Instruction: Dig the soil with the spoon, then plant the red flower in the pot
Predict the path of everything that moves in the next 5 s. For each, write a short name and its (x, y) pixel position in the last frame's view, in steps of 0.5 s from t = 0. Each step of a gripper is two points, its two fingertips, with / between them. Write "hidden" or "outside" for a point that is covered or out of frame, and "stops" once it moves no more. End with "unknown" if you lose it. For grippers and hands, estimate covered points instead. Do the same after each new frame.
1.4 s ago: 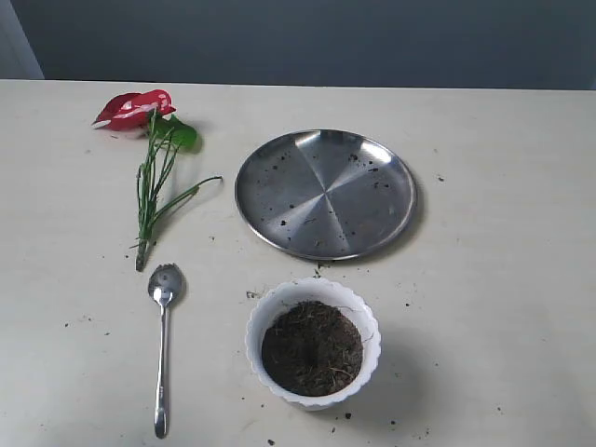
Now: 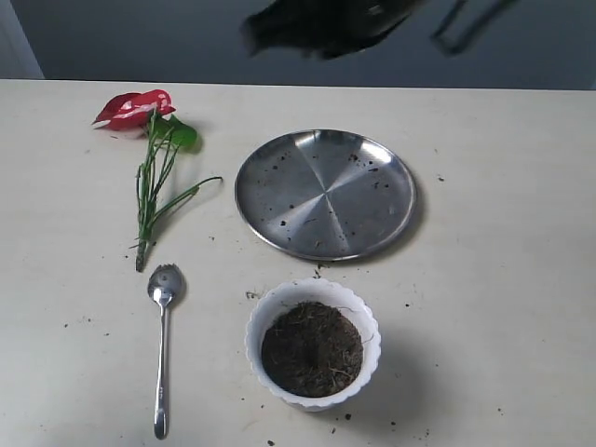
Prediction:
metal spoon: (164, 346) (164, 346) (164, 346) (164, 346) (158, 345) (145, 322) (155, 188) (280, 166) (387, 226) (407, 263) (401, 281)
robot's right gripper: (299, 56)/(299, 56) (158, 259)/(184, 245) (107, 336)/(156, 307) (135, 363)/(182, 335) (151, 370)/(178, 353) (159, 354)/(164, 352) (162, 230)/(166, 225) (294, 145)/(297, 140) (418, 244)/(419, 239) (449, 281)/(447, 276) (429, 249)/(425, 245)

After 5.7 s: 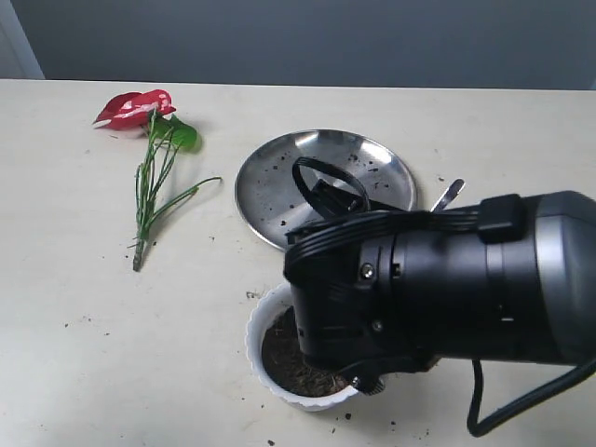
metal spoon: (384, 268) (377, 258) (372, 262) (368, 263) (368, 263) (366, 262) (390, 252) (374, 228) (348, 201) (330, 188) (327, 193)
robot's right gripper: (411, 245)/(407, 242) (395, 211)/(391, 208) (398, 245)/(394, 242) (386, 197)/(381, 195) (376, 245)/(372, 243) (381, 228)/(377, 225) (396, 231)/(392, 227) (365, 174)/(367, 170) (344, 169)/(346, 166) (345, 196)/(349, 192) (325, 163)/(340, 149)

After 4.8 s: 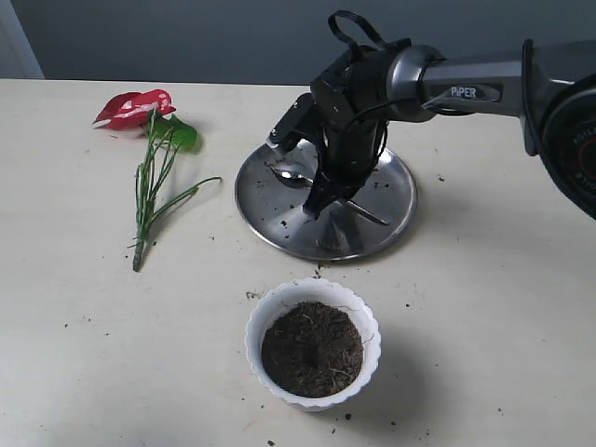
red flower with green stems: (154, 166) (154, 166) (154, 166) (154, 166) (145, 151) (112, 78) (162, 27) (262, 68) (268, 107) (229, 142) (223, 159)
robot's right gripper: (343, 198)/(355, 182) (222, 124)/(261, 114) (109, 139)/(158, 132) (130, 150)/(176, 150) (144, 183)/(156, 183) (100, 82)/(108, 82) (185, 32)/(194, 30) (326, 124)/(334, 120) (298, 217)/(305, 211) (305, 216)/(312, 210) (272, 266)/(278, 260)

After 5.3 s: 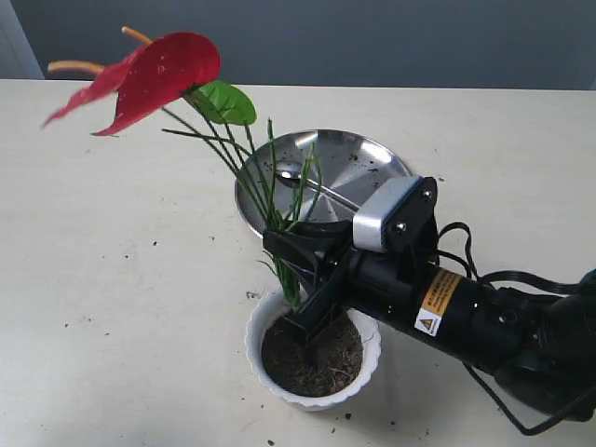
red flower with green stems: (222, 161) (228, 181) (235, 200) (236, 205) (231, 219) (235, 218) (241, 209) (233, 198) (228, 208) (228, 223) (225, 226)
white pot of soil: (313, 344) (319, 349) (326, 355) (330, 361) (338, 371) stops
robot's right gripper: (269, 238)/(275, 232) (273, 268)/(279, 263) (292, 277)/(297, 271) (300, 283)/(305, 277) (299, 303)/(305, 296) (293, 300)/(298, 292) (292, 246)/(298, 240) (302, 284)/(308, 277) (292, 293)/(298, 287) (286, 301)/(291, 294) (284, 304)/(290, 297)

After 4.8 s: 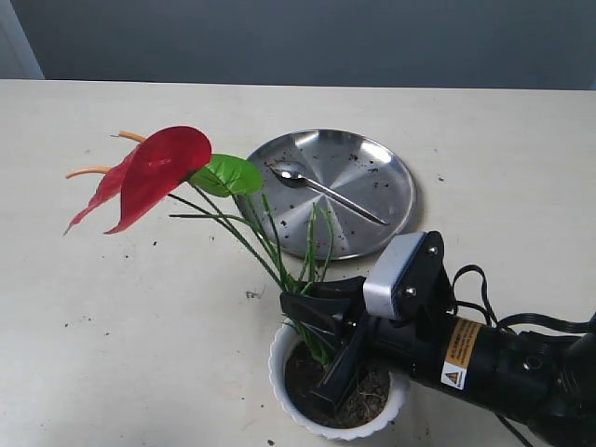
red flower with green stems: (225, 226) (224, 226) (238, 164) (290, 100) (312, 55) (321, 15) (359, 0) (422, 0) (412, 42) (402, 84) (289, 137)
robot's right gripper: (285, 303)/(290, 297) (285, 304)/(290, 297) (297, 247)/(303, 241) (349, 191)/(356, 185) (342, 242)/(349, 234) (282, 29)/(292, 24) outside outside outside (419, 124)/(427, 122) (371, 184)/(376, 179)

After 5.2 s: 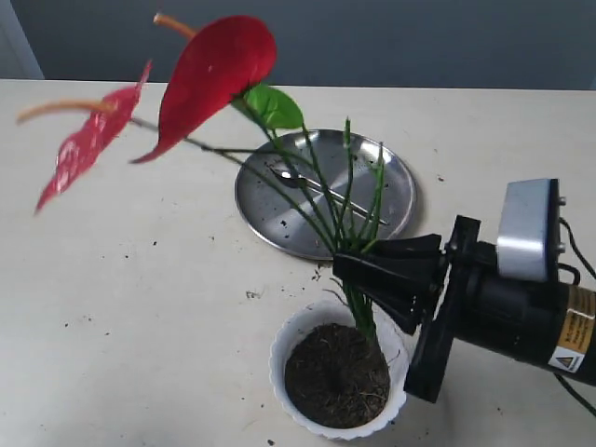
red flower with green stems: (244, 158) (202, 215) (198, 220) (204, 212) (203, 215) (197, 224) (190, 235) (183, 244) (182, 244) (181, 245) (185, 238)
white pot of soil: (340, 370) (340, 370) (334, 362) (326, 351) (324, 349) (324, 351) (326, 358) (327, 363) stops
robot's right gripper: (339, 250)/(344, 243) (280, 293)/(284, 285) (270, 268)/(274, 262) (261, 255)/(266, 249) (274, 278)/(278, 272) (269, 293)/(274, 286) (262, 311)/(267, 304) (262, 311)/(266, 304) (258, 322)/(271, 299) (258, 322)/(271, 299) (253, 337)/(279, 294)

